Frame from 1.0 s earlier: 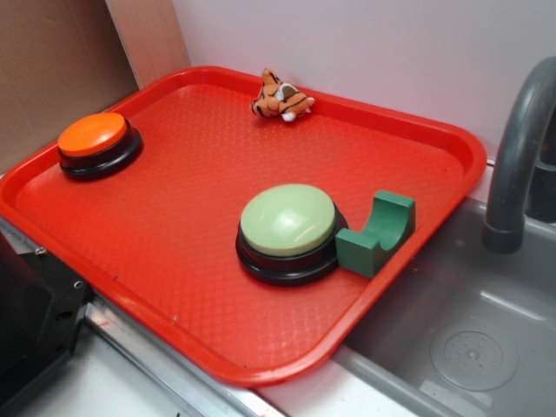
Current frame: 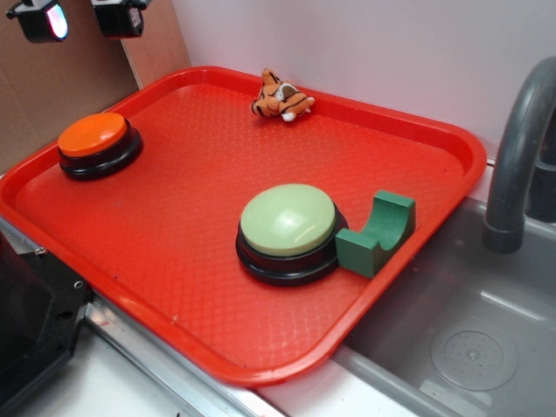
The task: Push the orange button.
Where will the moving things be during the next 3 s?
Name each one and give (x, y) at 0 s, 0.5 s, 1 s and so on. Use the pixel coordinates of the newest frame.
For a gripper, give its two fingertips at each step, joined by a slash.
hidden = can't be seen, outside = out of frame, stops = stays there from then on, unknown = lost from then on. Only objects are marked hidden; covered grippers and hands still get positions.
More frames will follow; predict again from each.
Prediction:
robot's right gripper: (57, 46)/(117, 42) (42, 92)/(99, 71) (49, 114)/(104, 90) (64, 136)/(120, 114) (64, 138)/(121, 119) (53, 123)/(113, 103) (33, 95)/(93, 70)

